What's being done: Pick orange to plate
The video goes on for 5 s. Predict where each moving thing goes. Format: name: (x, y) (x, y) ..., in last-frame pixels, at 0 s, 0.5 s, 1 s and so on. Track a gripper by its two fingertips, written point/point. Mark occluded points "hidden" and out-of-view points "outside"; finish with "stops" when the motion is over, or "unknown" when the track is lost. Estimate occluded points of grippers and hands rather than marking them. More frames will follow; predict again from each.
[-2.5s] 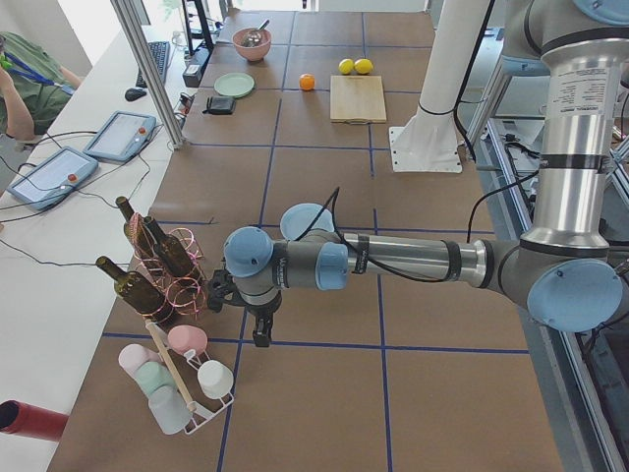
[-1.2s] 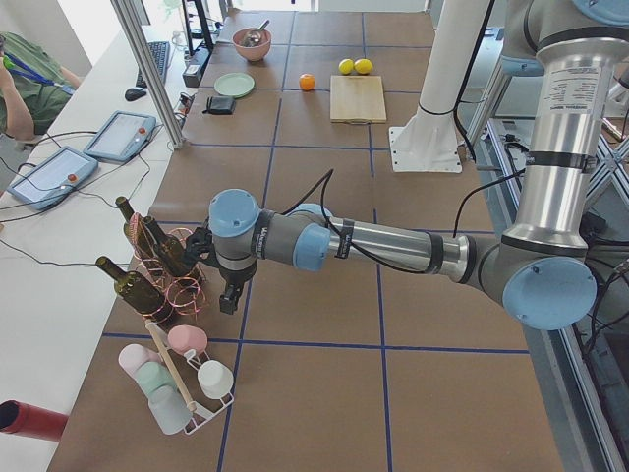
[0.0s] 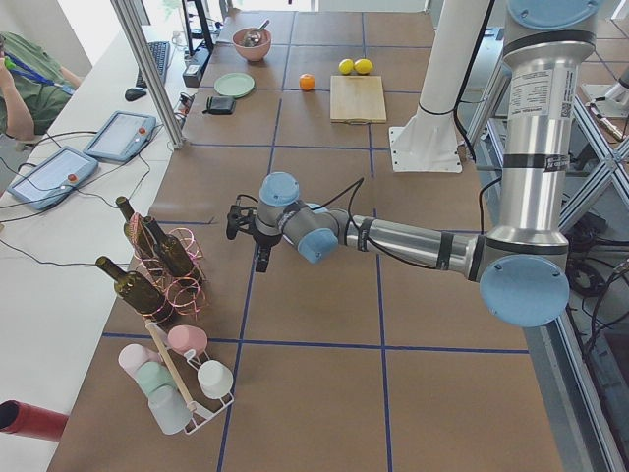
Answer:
light blue plate: (308, 225) (308, 225) (308, 225) (308, 225) (308, 225) (308, 225) (307, 222) (305, 214) (302, 195) (299, 163) (299, 145)
robot's left gripper: (261, 269)/(265, 242) (284, 264)/(284, 240) (299, 259)/(298, 236) (304, 258)/(304, 236) (306, 257)/(306, 237) (306, 254)/(306, 241) (306, 248)/(306, 245) (310, 233)/(310, 233) (288, 196)/(287, 195) (292, 166)/(292, 165) (309, 159)/(309, 159)
robot's right gripper: (291, 3)/outside (290, 3)/outside (290, 2)/outside (290, 2)/outside (290, 1)/outside (291, 1)/outside (291, 1)/outside (291, 1)/outside (290, 3)/outside (291, 12)/(293, 6) (292, 18)/(295, 12)

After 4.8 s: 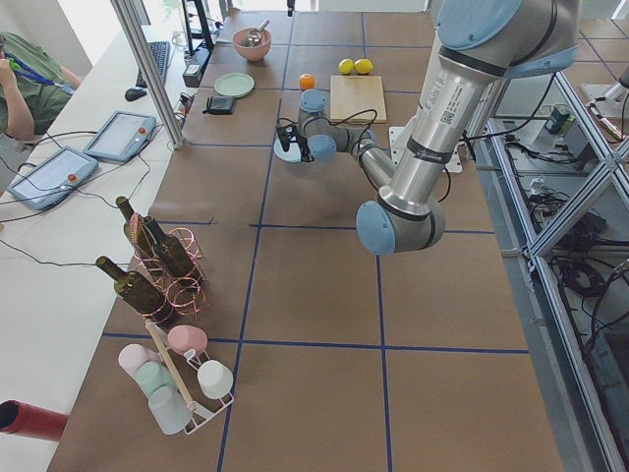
robot's left gripper: (304, 161)/(304, 160) (311, 159)/(311, 158) (305, 163)/(300, 147) (281, 170)/(279, 151) (270, 178)/(271, 158) (270, 181)/(271, 161) (271, 182)/(271, 162) (272, 181)/(273, 161) (272, 181)/(273, 160) (273, 183)/(274, 163) (261, 200)/(268, 180)
robot's right gripper: (292, 16)/(294, 10) (293, 21)/(296, 15) (294, 31)/(297, 24) (299, 55)/(301, 47) (307, 71)/(308, 61) (308, 77)/(309, 66) (310, 81)/(310, 71) (309, 86)/(309, 75) (308, 87)/(308, 76) (307, 86)/(307, 78) (303, 84)/(303, 76)

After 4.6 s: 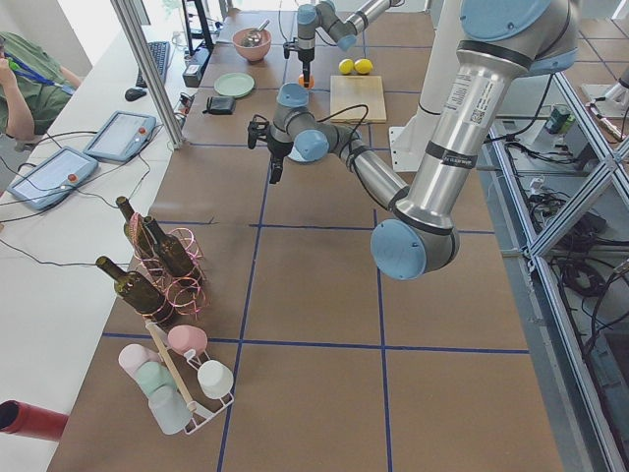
orange: (306, 81) (305, 85) (303, 93) (301, 116) (300, 134) (301, 141) stops
robot's left gripper: (270, 184)/(272, 164) (258, 208)/(266, 189) (242, 222)/(251, 200) (241, 235)/(249, 211) (251, 265)/(257, 240) (254, 274)/(258, 248) (255, 277)/(258, 250) (257, 294)/(266, 267) (272, 324)/(281, 290) (276, 333)/(284, 298) (277, 337)/(284, 302)
robot's right gripper: (306, 86)/(306, 77) (302, 85)/(302, 76) (309, 102)/(309, 93) (310, 123)/(310, 113) (299, 141)/(300, 130) (300, 147)/(301, 136) (302, 141)/(303, 127) (291, 105)/(292, 91) (284, 57)/(282, 45) (287, 28)/(285, 19) (298, 14)/(296, 6)

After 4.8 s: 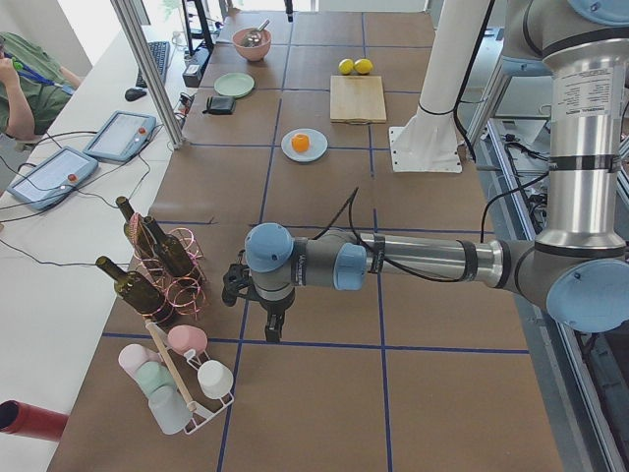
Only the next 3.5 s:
robot's right gripper: (293, 20)/(291, 12) (304, 7)/outside (314, 3)/outside stops

